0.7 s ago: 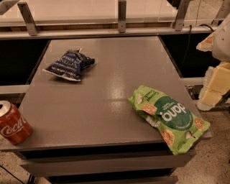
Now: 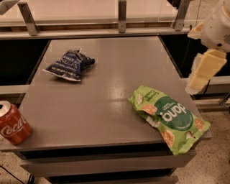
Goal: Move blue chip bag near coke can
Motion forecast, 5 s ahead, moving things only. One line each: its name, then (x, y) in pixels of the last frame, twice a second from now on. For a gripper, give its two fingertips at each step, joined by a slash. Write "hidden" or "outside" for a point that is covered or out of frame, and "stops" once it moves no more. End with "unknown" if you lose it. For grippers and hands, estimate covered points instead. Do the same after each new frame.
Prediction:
robot gripper: (190, 92)/(189, 35) (165, 75)/(167, 28) (139, 58)/(146, 20) (111, 48)/(121, 17) (97, 50)/(108, 21) (89, 55)/(100, 26) (75, 63)/(87, 35) (66, 70)/(78, 43) (62, 76)/(73, 50) (61, 75)/(70, 55) (61, 74)/(67, 60)

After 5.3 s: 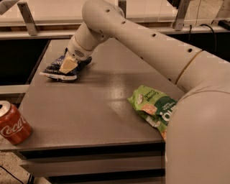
blue chip bag: (66, 66) (69, 61) (73, 56) (75, 53) (74, 54) (66, 67) (58, 78) (51, 85) (45, 88) (42, 91) (39, 92)
robot gripper: (61, 73)/(65, 63) (67, 66)/(69, 57) (73, 59)/(72, 51) (77, 55)/(74, 47) (76, 55)/(72, 47) (68, 68)/(63, 58) (60, 77)/(54, 67) (54, 84)/(46, 73) (49, 87)/(40, 75) (46, 89)/(36, 77) (43, 90)/(32, 79)

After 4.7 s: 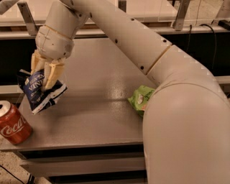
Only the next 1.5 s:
blue chip bag: (41, 92) (38, 93) (36, 94) (34, 95)
robot gripper: (45, 89)/(35, 78) (42, 90)/(30, 79) (39, 90)/(24, 80) (37, 91)/(20, 80)

